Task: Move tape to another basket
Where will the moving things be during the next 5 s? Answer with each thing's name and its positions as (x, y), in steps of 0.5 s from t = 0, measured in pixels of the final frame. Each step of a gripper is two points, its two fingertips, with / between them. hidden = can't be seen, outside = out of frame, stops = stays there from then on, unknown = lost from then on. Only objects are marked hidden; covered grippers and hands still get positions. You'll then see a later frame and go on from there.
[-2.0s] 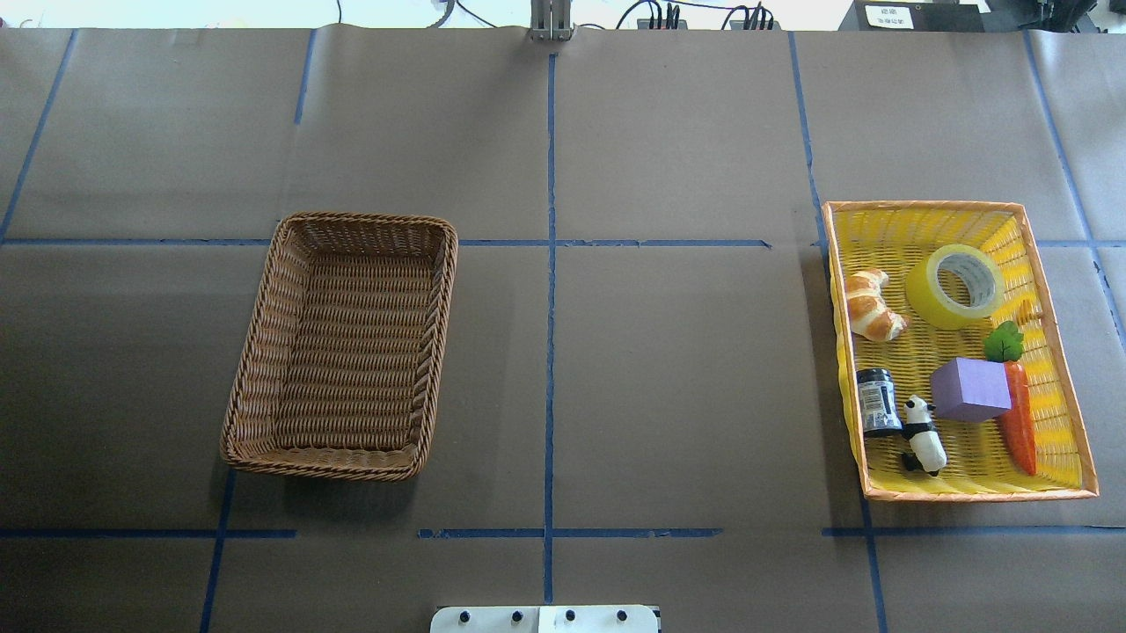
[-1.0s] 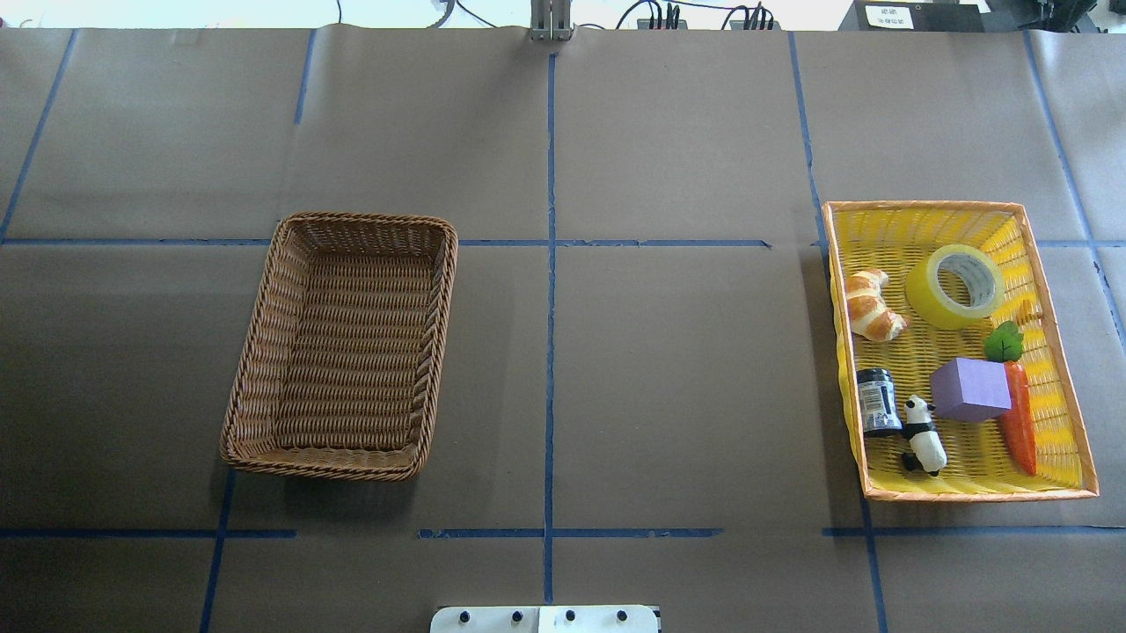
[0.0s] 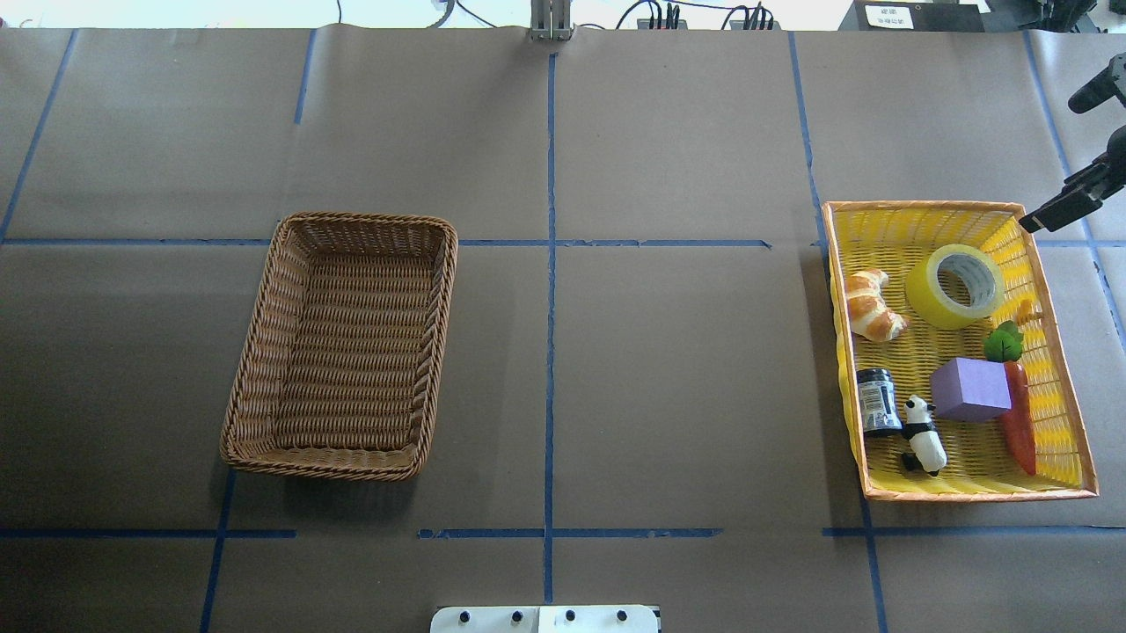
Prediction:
yellow tape roll: (954, 287) (954, 287) (954, 287) (954, 287) (950, 290) (959, 265) (938, 215) (888, 179) (837, 183) (806, 206) (783, 237)
robot's left gripper: outside outside outside outside outside outside outside outside outside (65, 237)/(110, 237) (208, 248)/(242, 228)
robot's right gripper: (1022, 227)/(1064, 190) (971, 250)/(1013, 217) (961, 274)/(1002, 241) (954, 289)/(993, 257) (959, 284)/(968, 276) (967, 261)/(976, 255) (953, 218)/(963, 216) (900, 189)/(910, 192) (843, 197)/(851, 201) (808, 219)/(813, 223) (777, 249)/(780, 253)

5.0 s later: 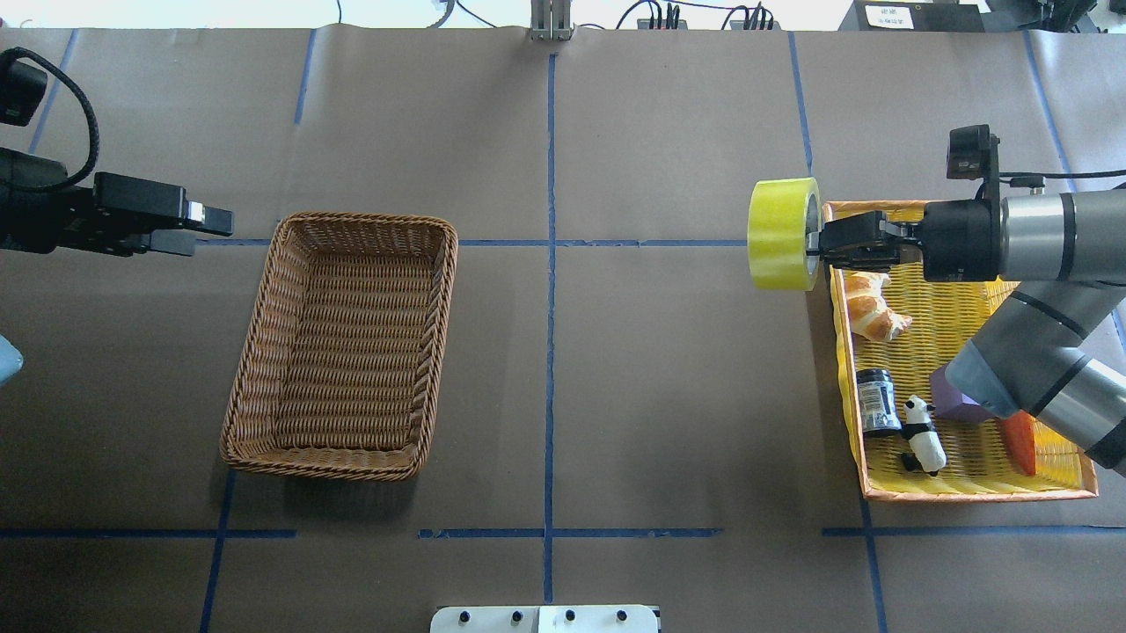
yellow tape roll: (785, 234) (754, 285) (716, 343) (683, 377) (651, 410) (638, 434) (635, 441) stops
robot's left gripper: (201, 247)/(235, 229) (329, 280)/(357, 240) (447, 341)/(461, 289) (520, 383)/(530, 327) (554, 404)/(566, 347) (571, 409)/(584, 353) (589, 409)/(606, 352) (618, 428)/(638, 372) (636, 427)/(659, 370) (653, 417)/(670, 380) (663, 407)/(671, 390)
robot's right gripper: (780, 246)/(783, 251) (741, 295)/(741, 298) (692, 353)/(692, 357) (645, 404)/(642, 408) (619, 418)/(616, 423) (608, 440)/(604, 444) (605, 446)/(602, 449) stops

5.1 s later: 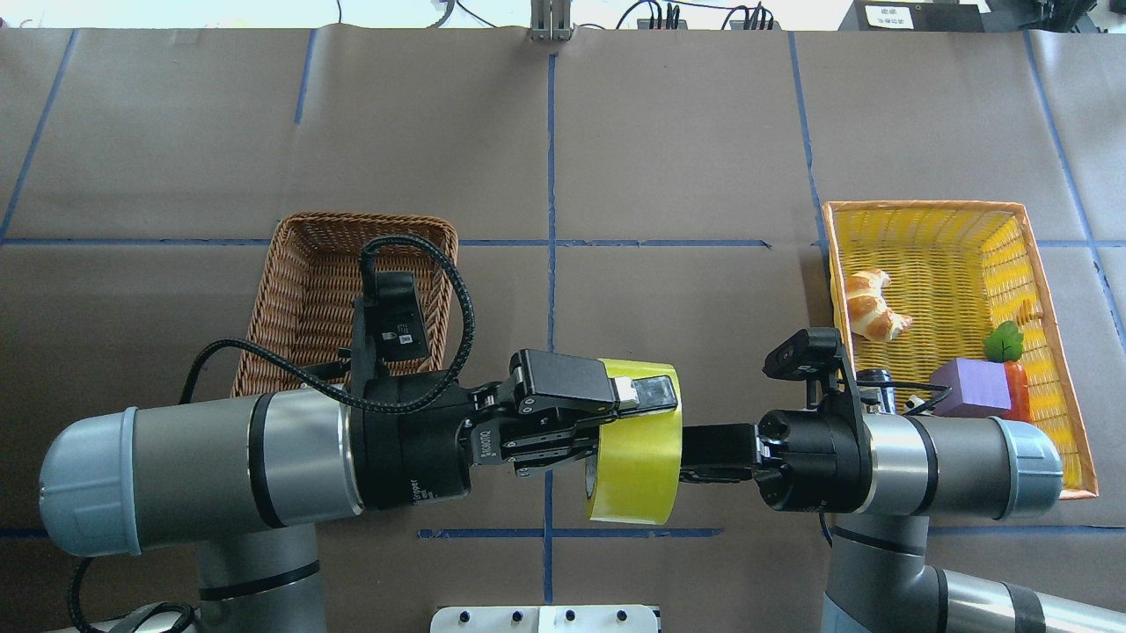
yellow tape roll: (633, 441) (633, 435) (627, 428) (580, 383) (523, 330) (470, 318) (417, 306) (375, 320) (335, 332) (347, 336) (348, 336)
robot's left gripper: (663, 406)/(671, 391) (664, 403)/(669, 391) (655, 396)/(660, 384) (602, 347)/(605, 334) (548, 301)/(552, 289) (518, 307)/(528, 299) (448, 294)/(461, 289) (379, 293)/(394, 291) (367, 329)/(381, 328) (347, 335)/(390, 341) (255, 289)/(319, 315)
robot's right gripper: (603, 449)/(600, 453) (619, 441)/(606, 455) (633, 436)/(616, 452) (655, 412)/(638, 429) (664, 347)/(677, 370) (714, 256)/(754, 295) (748, 243)/(803, 271) (808, 251)/(872, 257) (918, 255)/(985, 239) (946, 264)/(1012, 245) (1011, 267)/(1074, 243)

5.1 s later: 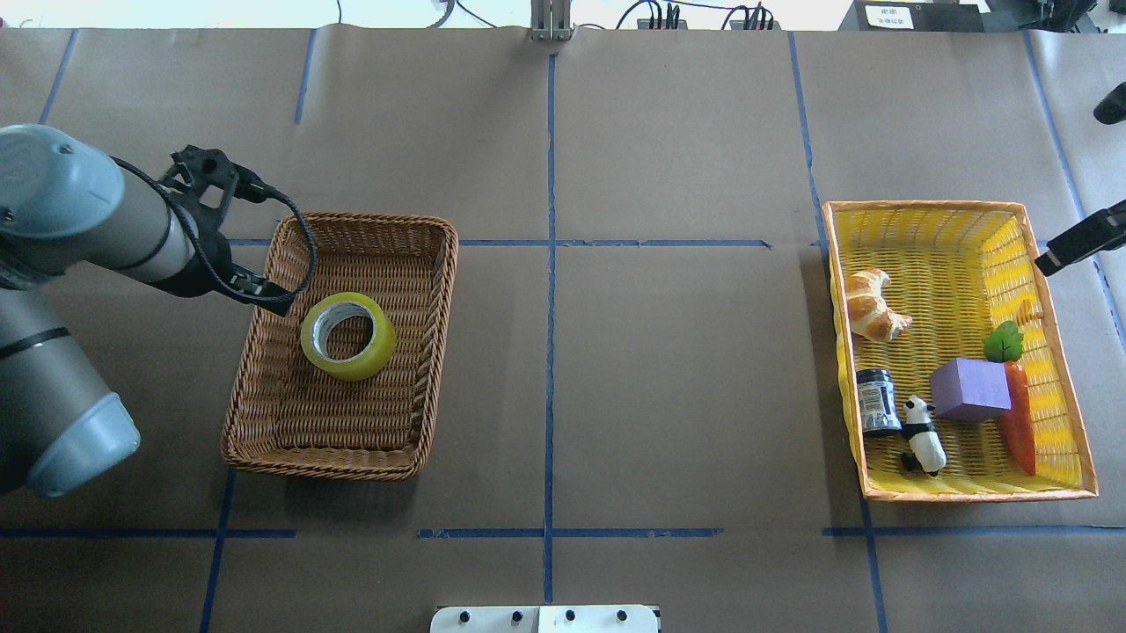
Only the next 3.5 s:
robot's left gripper: (219, 276)/(281, 305) outside/(27, 259) outside outside outside stops
robot's right gripper: (1042, 269)/(1104, 244) outside outside outside stops

